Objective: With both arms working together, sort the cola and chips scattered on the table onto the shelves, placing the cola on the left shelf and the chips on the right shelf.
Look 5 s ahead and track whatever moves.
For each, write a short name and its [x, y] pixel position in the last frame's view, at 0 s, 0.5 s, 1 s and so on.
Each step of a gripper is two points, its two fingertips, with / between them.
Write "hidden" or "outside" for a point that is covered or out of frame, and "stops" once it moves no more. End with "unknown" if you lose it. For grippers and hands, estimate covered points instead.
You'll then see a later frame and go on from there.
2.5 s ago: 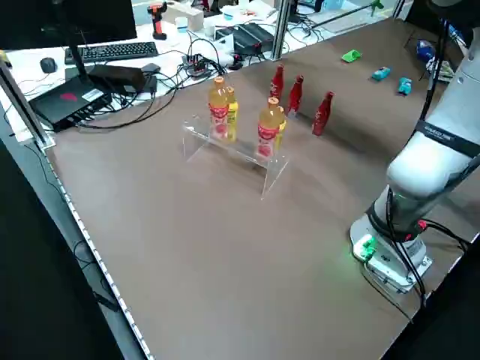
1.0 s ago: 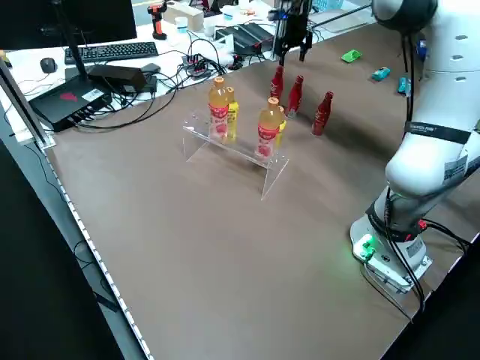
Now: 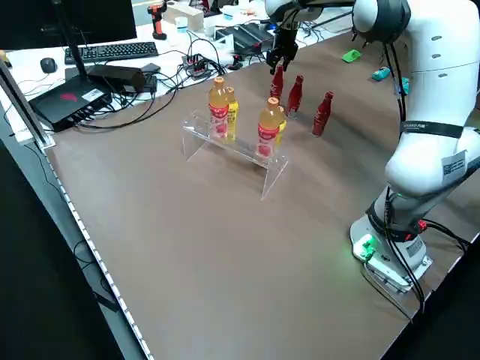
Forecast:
red cola bottle: [276, 85] [276, 86] [276, 85] [274, 75] [273, 65] [263, 67] [251, 75] [250, 87] [252, 102] [254, 116] [256, 122]
left gripper: [272, 74]/[285, 70] [275, 73]/[285, 71] [277, 71]/[284, 70] [275, 59]/[283, 57] [274, 47]/[282, 45] [263, 47]/[273, 45] [248, 51]/[261, 50] [246, 63]/[259, 62] [248, 78]/[261, 77] [250, 93]/[262, 91] [253, 98]/[265, 96]

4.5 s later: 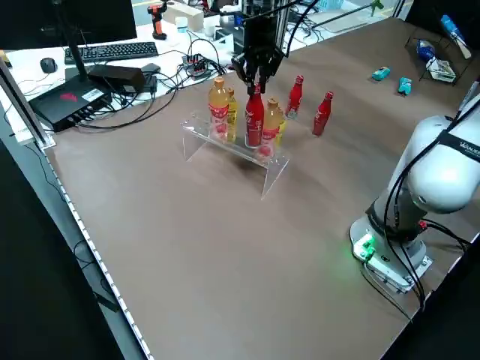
red cola bottle: [254, 117] [256, 122] [258, 125] stops
left gripper: [251, 94]/[263, 92] [253, 99]/[265, 97] [250, 86]/[269, 84] [245, 64]/[274, 62] [263, 51]/[291, 47] [291, 43]/[314, 38] [292, 59]/[310, 55] [293, 75]/[307, 72] [293, 83]/[304, 81] [292, 79]/[302, 78] [292, 74]/[300, 75]
right gripper: outside outside outside outside outside [402, 25]/[416, 28] [392, 42]/[405, 46] [382, 59]/[394, 63] [376, 70]/[387, 74] outside outside

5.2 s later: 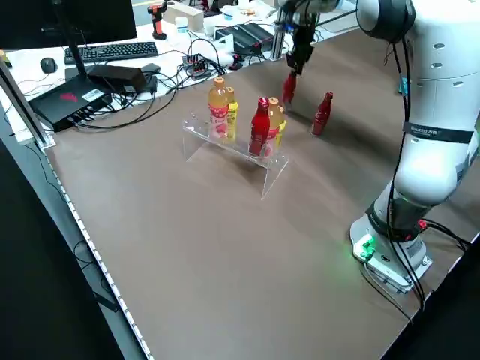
red cola bottle: [289, 89] [279, 67] [273, 61] [268, 61] [263, 62] [260, 67] [254, 74] [245, 83] [240, 91] [236, 101] [233, 110]
left gripper: [292, 73]/[299, 74] [285, 45]/[293, 46] [278, 36]/[286, 37] [271, 36]/[280, 36] [263, 35]/[274, 36] [261, 41]/[272, 42] [254, 48]/[265, 50] [243, 57]/[255, 58] [237, 67]/[249, 67] [233, 77]/[245, 77] [229, 87]/[241, 86]

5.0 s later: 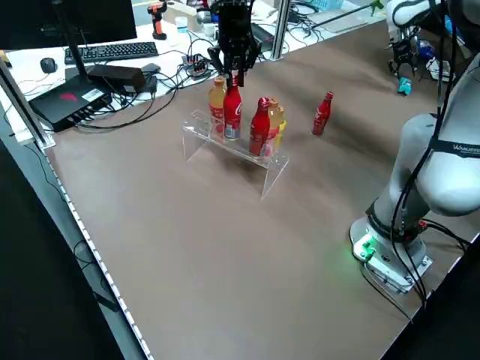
blue toy car: [404, 85] [408, 87] [408, 70] hidden hidden hidden hidden hidden hidden hidden hidden
left gripper: [229, 87]/[241, 86] [230, 93]/[242, 92] [223, 87]/[248, 85] [234, 66]/[265, 64] [260, 61]/[288, 59] [289, 78]/[311, 74] [317, 95]/[334, 89] [323, 97]/[337, 93] [325, 98]/[336, 94] stops
right gripper: [397, 77]/[415, 75] [402, 84]/[412, 82] [403, 66]/[411, 65] outside outside outside outside outside outside outside outside

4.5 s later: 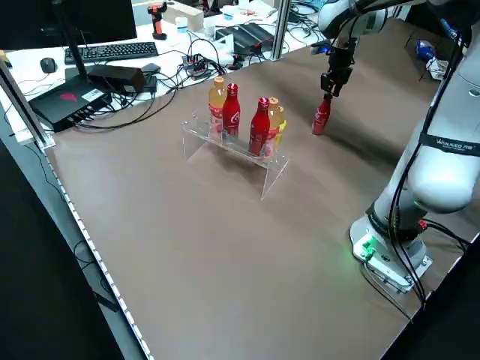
red cola bottle: [323, 115] [323, 115] [322, 107] [321, 98] [306, 72] [284, 56] [261, 54] [239, 51] [226, 56] [216, 63] [206, 70]
left gripper: [327, 98]/[335, 96] [328, 99]/[335, 97] [327, 90]/[334, 88] [327, 79]/[334, 77] [311, 49]/[319, 48] [287, 31]/[296, 30] [262, 26]/[273, 26] [238, 22]/[251, 21] [224, 27]/[237, 26] [212, 35]/[225, 33] [201, 43]/[214, 42]

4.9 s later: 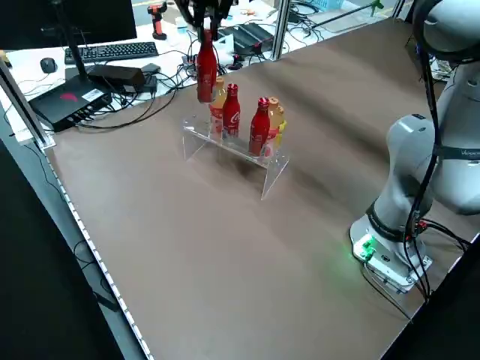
red cola bottle: [206, 68] [205, 81] [204, 93] [202, 104] [202, 105] [202, 106] [203, 106] [205, 105] stops
left gripper: [201, 41]/[215, 40] [199, 56]/[212, 54] [198, 71]/[210, 69] [197, 83]/[209, 80] [198, 84]/[209, 81] [199, 85]/[210, 82] [200, 85]/[212, 82] [202, 84]/[213, 81] stops

